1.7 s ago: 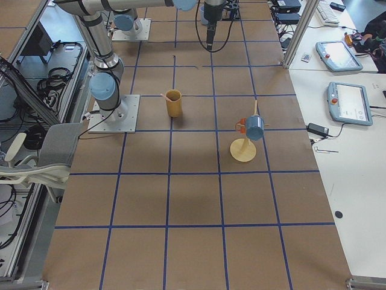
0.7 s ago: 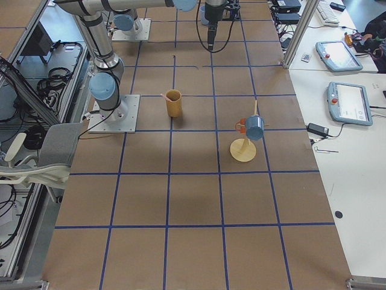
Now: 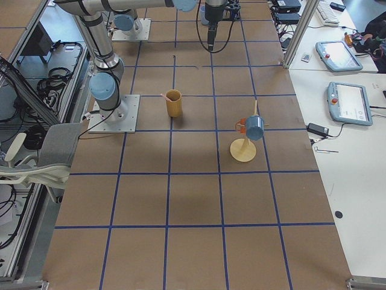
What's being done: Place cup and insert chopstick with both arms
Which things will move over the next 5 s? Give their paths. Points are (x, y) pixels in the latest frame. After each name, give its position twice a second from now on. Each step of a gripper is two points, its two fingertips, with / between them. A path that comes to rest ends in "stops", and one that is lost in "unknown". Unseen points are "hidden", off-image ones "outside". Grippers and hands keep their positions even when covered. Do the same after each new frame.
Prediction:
light blue cup: (205, 16) (205, 16) (205, 16) hidden hidden hidden (205, 16) (206, 18) (208, 24) (214, 39) (217, 48)
robot's left gripper: outside outside outside outside outside/(203, 2) (202, 3)/(202, 9) (201, 7)/(202, 10) (203, 9)/(203, 10) (204, 16)/(204, 17) (209, 32)/(209, 32) (216, 44)/(216, 44)
robot's right gripper: (213, 39)/(211, 50) (213, 39)/(211, 50) (212, 40)/(210, 51) (198, 53)/(196, 63) (175, 74)/(177, 84) (162, 86)/(165, 96) (157, 90)/(161, 99) (156, 93)/(159, 98) (156, 94)/(158, 98) (157, 93)/(158, 95) (158, 87)/(159, 89)

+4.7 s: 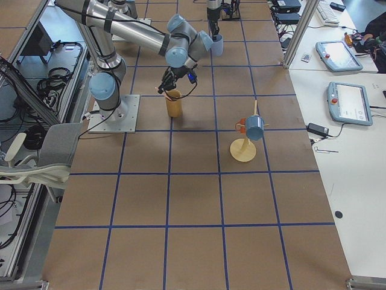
light blue cup: (217, 45) (217, 49) (217, 53) (218, 57) stops
pink chopstick: (167, 97) (167, 97) (167, 98) (167, 98) (167, 98) (167, 98) (168, 95) (171, 86) (174, 77) (183, 66) (199, 52)
robot's left gripper: (213, 38)/(213, 38) (216, 46)/(217, 46) (216, 48)/(216, 48) (215, 50)/(215, 50) (215, 39)/(218, 44) (222, 5)/(223, 12) outside outside outside stops
robot's right gripper: (158, 91)/(159, 93) (158, 83)/(158, 85) (157, 77)/(157, 78) (158, 80)/(159, 87) (156, 86)/(158, 92) (155, 88)/(155, 93) (155, 91)/(155, 92) (157, 87)/(157, 88) (158, 72)/(158, 73) (161, 51)/(161, 52) (181, 38)/(180, 39)

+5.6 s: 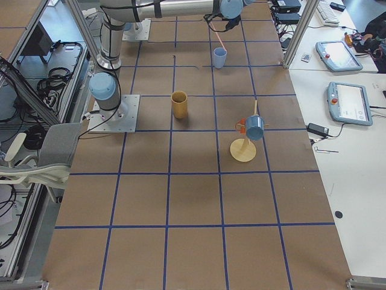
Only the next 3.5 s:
pink chopstick: (218, 36) (219, 39) (219, 43) (217, 46) (215, 48) stops
robot's right gripper: (205, 18)/(204, 19) (214, 11)/(213, 12) (212, 15)/(211, 16) (211, 16)/(210, 17) (216, 15)/(207, 18) (218, 24)/(205, 32) (212, 40)/(206, 51) (213, 37)/(211, 48)

